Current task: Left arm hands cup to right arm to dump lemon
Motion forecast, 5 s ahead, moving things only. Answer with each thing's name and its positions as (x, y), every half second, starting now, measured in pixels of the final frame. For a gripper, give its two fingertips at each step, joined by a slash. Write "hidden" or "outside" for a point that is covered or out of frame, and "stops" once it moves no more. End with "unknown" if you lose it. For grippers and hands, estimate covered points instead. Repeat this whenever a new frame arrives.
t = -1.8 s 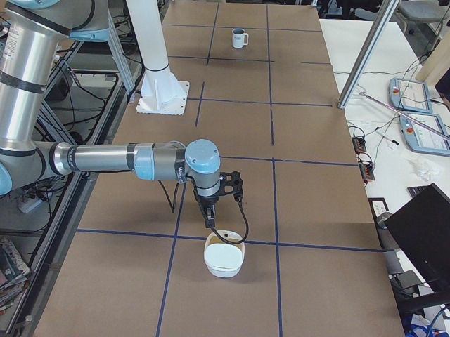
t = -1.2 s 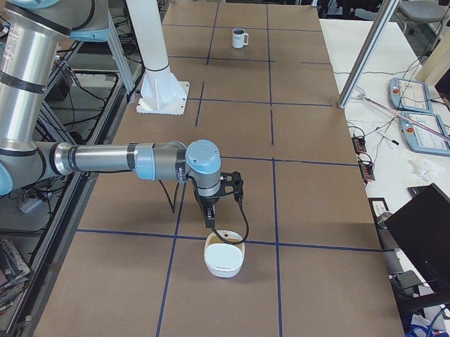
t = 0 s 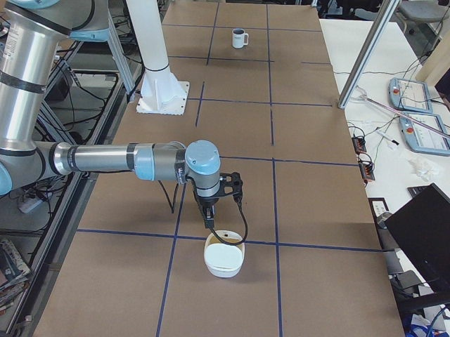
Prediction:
white mug: (240, 39) (240, 39) (240, 39) (240, 39) (240, 39) (241, 39) (246, 40) (250, 41) (257, 49) (263, 58) (270, 65)
robot's left gripper: outside (239, 1)/(238, 5) (239, 14)/(238, 19) (239, 22)/(238, 27) (241, 27)/(239, 33) (239, 32)/(238, 36) (239, 34)/(239, 34) (249, 35)/(249, 35) (249, 44)/(249, 44) (259, 54)/(259, 54) (267, 59)/(267, 60)
robot's right gripper: (208, 199)/(210, 223) (208, 200)/(210, 224) (209, 197)/(211, 221) (211, 193)/(214, 217) (212, 192)/(216, 216) (212, 192)/(216, 216) (213, 191)/(217, 215) (230, 170)/(236, 192) (253, 128)/(263, 145) (260, 96)/(270, 108) (257, 76)/(266, 86)

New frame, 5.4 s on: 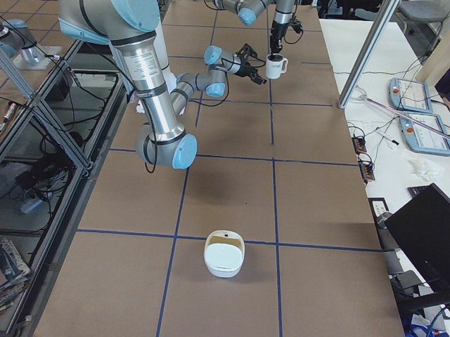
white mug: (275, 67) (272, 69) (269, 72) (266, 74) (265, 74) (264, 77) (262, 82) (257, 98) (247, 132) (236, 166) (225, 191)
yellow lemon: hidden hidden hidden hidden hidden hidden hidden hidden hidden (233, 168) (223, 192)
robot's left gripper: (271, 59)/(272, 60) (271, 60)/(271, 60) (265, 64)/(265, 65) (262, 66)/(262, 66) (259, 66)/(260, 66) (259, 66)/(259, 66) (262, 56)/(266, 62) (267, 48)/(272, 54) stops
robot's right gripper: (257, 73)/(265, 82) (259, 70)/(266, 80) (259, 69)/(266, 78) (259, 70)/(266, 80) (260, 72)/(266, 81) (260, 75)/(266, 83) (258, 79)/(264, 87) (258, 97)/(264, 105) (249, 123)/(253, 137) (237, 159)/(240, 178) (214, 200)/(215, 222)

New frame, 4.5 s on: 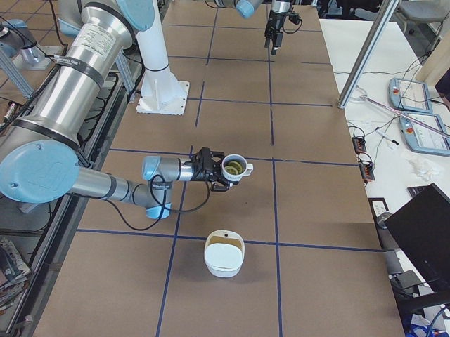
white mug: (235, 168) (224, 193) (214, 215) (219, 211) (221, 213) (220, 215) (217, 217) (213, 220) (219, 213) (233, 199) (246, 184)
yellow lemon: (233, 168) (222, 194) (212, 217) (218, 216) hidden hidden hidden hidden hidden hidden hidden
robot's right gripper: (235, 163)/(238, 183) (213, 201)/(213, 224) (217, 198)/(216, 217) (223, 195)/(220, 211) (228, 198)/(223, 209) (228, 205)/(223, 209) (224, 208)/(219, 207) (219, 214)/(213, 209) (221, 217)/(215, 209) (230, 206)/(223, 205) (250, 173)/(244, 186)

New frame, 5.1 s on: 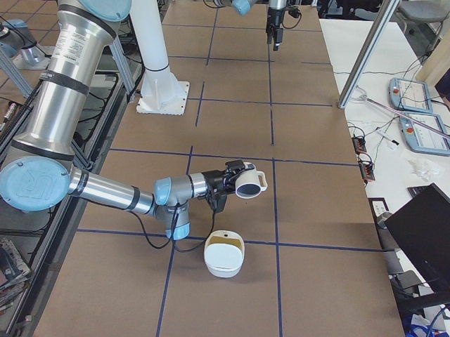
white mug: (249, 182) (278, 138) (284, 99) (282, 86) (278, 79) (276, 74) (276, 74) (276, 74) (277, 71) (278, 68) (280, 65)
robot's left gripper: (269, 45)/(275, 51) (269, 45)/(274, 51) (269, 46)/(274, 52) (270, 46)/(277, 52) (271, 51)/(278, 59) (272, 55)/(279, 62) (270, 59)/(275, 66) (268, 61)/(273, 68) (270, 65)/(270, 66) (269, 64)/(270, 65) (273, 57)/(273, 57)
robot's right gripper: (254, 166)/(249, 181) (279, 128)/(277, 148) (284, 95)/(286, 111) (278, 80)/(281, 92) (276, 76)/(279, 86) (275, 75)/(278, 85) (274, 75)/(278, 84) (274, 75)/(278, 84) (274, 76)/(278, 84) (271, 77)/(275, 86) (270, 88)/(274, 96)

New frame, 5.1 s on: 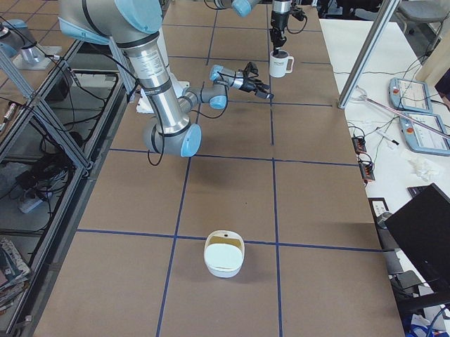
white mug: (280, 65) (272, 53) (261, 40) (254, 37) (249, 36) (247, 36) stops
robot's left gripper: (274, 55)/(275, 55) (269, 45)/(269, 45) (259, 31)/(259, 32) (249, 25)/(249, 25) (246, 29)/(246, 29) (243, 29)/(243, 29) (242, 30)/(243, 30) (242, 28)/(244, 31) (239, 20)/(242, 25) (244, 9)/(243, 13) outside
robot's right gripper: (269, 88)/(273, 97) (267, 89)/(272, 98) (262, 111)/(268, 122) (257, 138)/(263, 153) (254, 158)/(261, 177) (250, 164)/(258, 184) (250, 164)/(257, 184) (250, 164)/(257, 184) (247, 166)/(254, 187) (235, 173)/(240, 195) (224, 184)/(228, 207)

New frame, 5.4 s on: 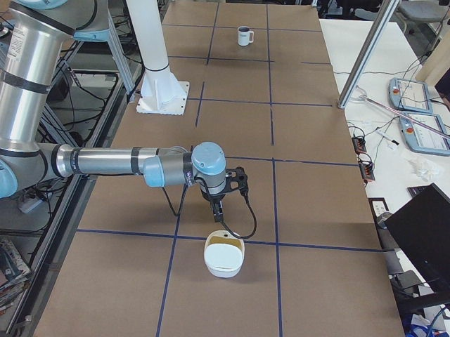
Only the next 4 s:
robot's right gripper: (214, 193)/(219, 216) (212, 194)/(215, 218) (210, 197)/(211, 222) (208, 200)/(210, 224) (210, 201)/(212, 225) (210, 198)/(212, 222) (211, 196)/(211, 220) (211, 198)/(211, 222) (211, 202)/(211, 226)

